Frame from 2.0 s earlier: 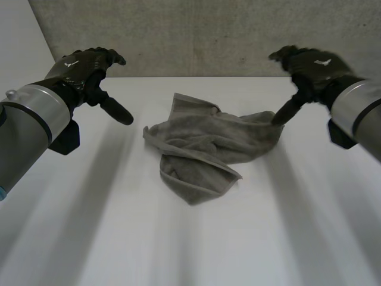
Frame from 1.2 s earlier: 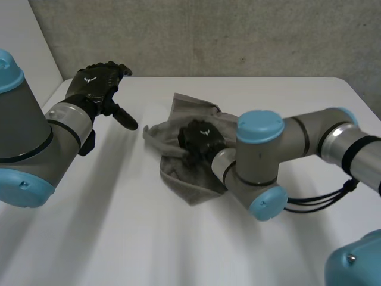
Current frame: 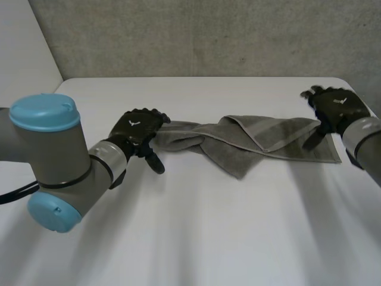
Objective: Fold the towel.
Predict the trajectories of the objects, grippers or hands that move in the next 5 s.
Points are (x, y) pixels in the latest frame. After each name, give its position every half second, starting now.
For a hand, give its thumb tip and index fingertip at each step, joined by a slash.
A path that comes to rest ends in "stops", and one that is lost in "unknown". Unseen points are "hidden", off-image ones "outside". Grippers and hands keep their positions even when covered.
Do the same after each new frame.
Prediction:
gray towel: (243, 141) (242, 140) (241, 140) (240, 140) (236, 130) (227, 142) (213, 173) (208, 174) (205, 167) (204, 162) (206, 163)
left robot hand: (161, 170)/(168, 121) (155, 160)/(163, 118) (149, 150)/(158, 114) (154, 146)/(162, 123) (153, 118)/(160, 104) (152, 123)/(158, 111) (153, 162)/(157, 147) (147, 163)/(151, 148) (139, 155)/(144, 139) (136, 155)/(141, 139) (139, 163)/(143, 147)
right robot hand: (307, 148)/(303, 95) (286, 157)/(283, 117) (265, 167)/(264, 139) (260, 160)/(259, 143) (265, 118)/(263, 106) (269, 121)/(265, 95) (270, 168)/(262, 119) (262, 173)/(251, 120) (252, 168)/(237, 115) (253, 180)/(239, 127) (259, 200)/(253, 152)

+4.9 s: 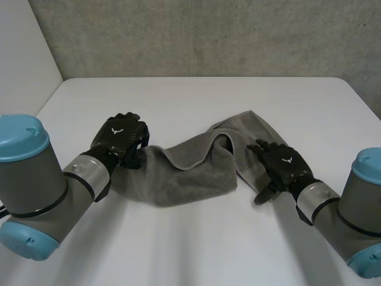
gray towel: (206, 163) (206, 163) (199, 162) (204, 101) (213, 35) (208, 106) (210, 157) (213, 162) stops
left robot hand: (139, 163)/(143, 147) (139, 164)/(143, 148) (138, 158)/(142, 142) outside outside outside (127, 197)/(139, 159) (114, 223)/(129, 170) (114, 207)/(123, 159) (118, 202)/(127, 158) (120, 200)/(129, 159)
right robot hand: (258, 201)/(250, 147) (266, 197)/(263, 172) (275, 165)/(271, 150) outside outside outside (314, 159)/(302, 120) (318, 191)/(299, 129) (320, 210)/(305, 151) (317, 214)/(310, 174) (315, 216)/(312, 188)

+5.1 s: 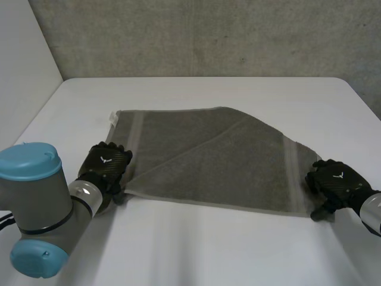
gray towel: (213, 162) (205, 157) (199, 133) (194, 97) (190, 61) (197, 89) (213, 160) (199, 9) (201, 124) (211, 146) (214, 157)
left robot hand: (120, 201)/(129, 159) (121, 203)/(131, 161) (116, 174)/(126, 138) (107, 124)/(117, 99) (98, 75)/(107, 59) (97, 96)/(106, 83) (102, 165)/(110, 150) outside (103, 128)/(105, 113) (101, 169)/(107, 152) (104, 168)/(113, 153)
right robot hand: (314, 216)/(311, 188) (317, 184)/(315, 167) (323, 141)/(322, 128) (332, 91)/(331, 78) (340, 41)/(340, 27) (340, 70)/(338, 57) (335, 151)/(329, 139) outside (301, 130)/(295, 117) (341, 154)/(333, 140) (331, 149)/(322, 136)

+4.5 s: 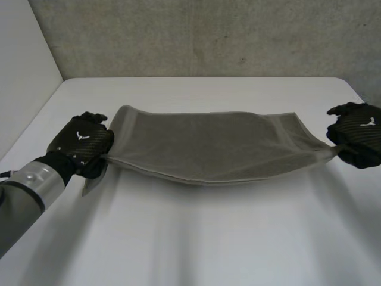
gray towel: (211, 146) (214, 157) (217, 168) (213, 142) (199, 160) (210, 66) (213, 102) (215, 151) (213, 156) (213, 159) (216, 160)
left robot hand: (101, 169)/(107, 152) (104, 168)/(113, 153) (108, 168)/(119, 155) (93, 118)/(100, 102) (95, 145)/(99, 133) (89, 41)/(94, 29) (99, 115)/(104, 101) (102, 152)/(109, 138) (105, 135)/(113, 121) (111, 128)/(119, 113) (120, 133)/(128, 118)
right robot hand: (341, 154)/(333, 140) (331, 149)/(322, 136) (321, 144)/(312, 133) (348, 108)/(342, 93) (341, 122)/(332, 108) outside (341, 112)/(335, 98) (342, 158)/(334, 145) (329, 143)/(323, 130) (321, 135)/(316, 121) (321, 140)/(316, 122)

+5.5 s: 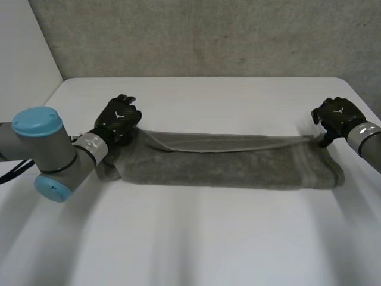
gray towel: (219, 160) (219, 158) (219, 158) (219, 158) (219, 158) (218, 157) (220, 160) (251, 165) (238, 168) (210, 167) (196, 169)
left robot hand: (129, 139)/(137, 122) (121, 146)/(134, 103) (112, 188)/(128, 141) (92, 197)/(99, 154) (99, 189)/(105, 158) (103, 177)/(108, 159) (102, 183)/(107, 164) (102, 187)/(108, 145) (107, 167)/(112, 117) (109, 154)/(113, 101) (113, 160)/(118, 107)
right robot hand: (321, 144)/(316, 122) (325, 144)/(317, 98) (328, 173)/(313, 130) (334, 191)/(327, 164) (329, 187)/(325, 166) (329, 180)/(325, 166) (337, 173)/(333, 160) outside outside (163, 152)/(149, 133) (156, 158)/(133, 127)

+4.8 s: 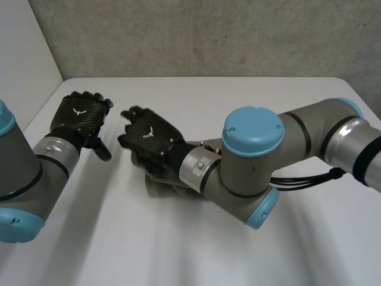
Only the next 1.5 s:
left robot hand: (107, 157)/(111, 105) (122, 163)/(128, 110) (139, 179)/(144, 128) (152, 191)/(157, 142)
right robot hand: (138, 159)/(122, 142) (182, 158)/(151, 104) (218, 180)/(199, 139) (248, 197)/(238, 167)

